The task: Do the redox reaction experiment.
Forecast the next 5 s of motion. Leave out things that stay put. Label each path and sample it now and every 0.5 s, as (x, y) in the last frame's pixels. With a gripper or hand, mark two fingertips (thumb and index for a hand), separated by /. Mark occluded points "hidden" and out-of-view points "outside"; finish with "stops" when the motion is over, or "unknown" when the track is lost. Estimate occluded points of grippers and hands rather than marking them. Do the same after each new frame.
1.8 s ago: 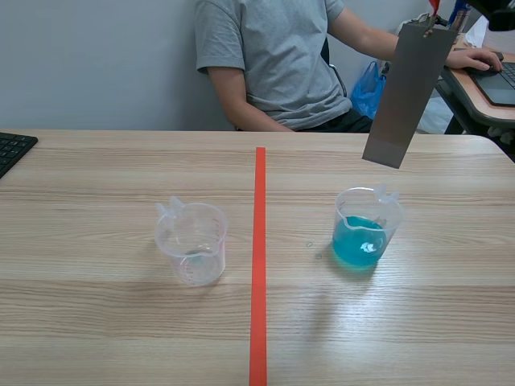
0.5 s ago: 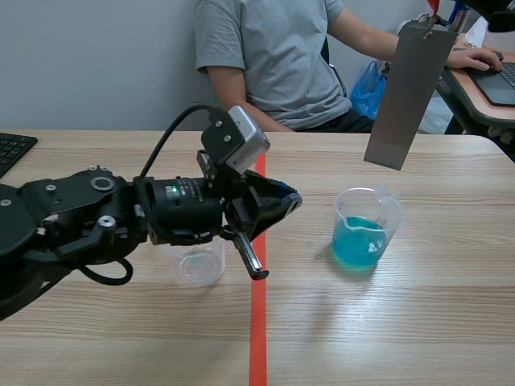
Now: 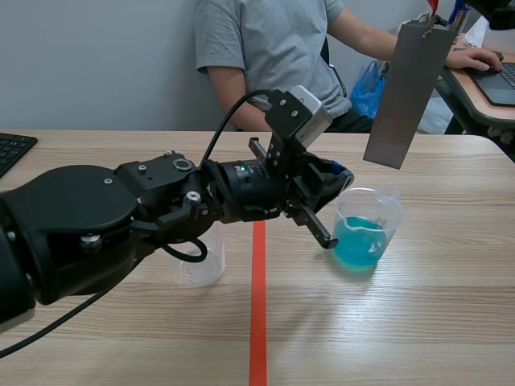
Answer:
metal strip with red tape tag: (406, 93) (405, 95) (405, 95) (405, 95) (405, 95) (404, 95) (402, 96) (392, 103) (382, 109) (330, 97) (237, 109)
robot's left gripper: (344, 176)/(344, 176) (358, 151)/(358, 151) (358, 151)/(358, 151) (352, 151)/(352, 151) (240, 192)/(240, 192) (70, 253)/(70, 253) outside outside stops

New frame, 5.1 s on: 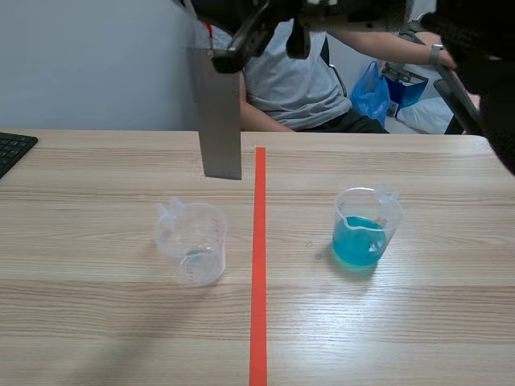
metal strip with red tape tag: (218, 112) (204, 136) (190, 160) (188, 185) (197, 207) (193, 221) (188, 237) (182, 254) stops
robot's left gripper: outside outside outside outside outside outside outside outside outside outside outside/(3, 282)
robot's right gripper: outside (103, 18)/(105, 16) (120, 57)/(121, 55) (142, 105)/(144, 104) (161, 140)/(162, 139) (147, 165)/(167, 131) (73, 208)/(114, 133) (26, 227)/(85, 153) (182, 117)/(239, 86) (294, 178)/(347, 136) (350, 213)/(407, 159)

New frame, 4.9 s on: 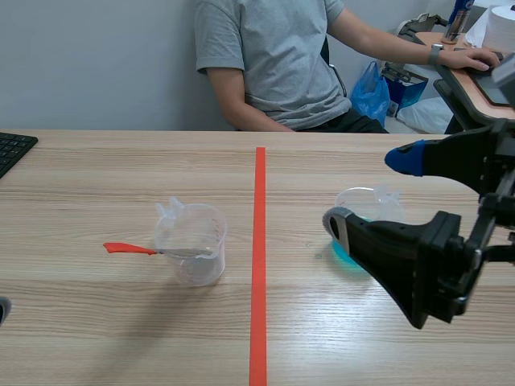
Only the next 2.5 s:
hand on the left: outside (202, 107)/(189, 114) (51, 167)/(10, 167) (51, 168)/(14, 169) (52, 168)/(17, 172) (52, 168)/(18, 173)
robot's left gripper: outside outside/(39, 259) outside/(43, 252) outside/(43, 250) outside/(42, 239) outside/(42, 239)
robot's right gripper: (335, 213)/(390, 161) (385, 201)/(444, 147) stops

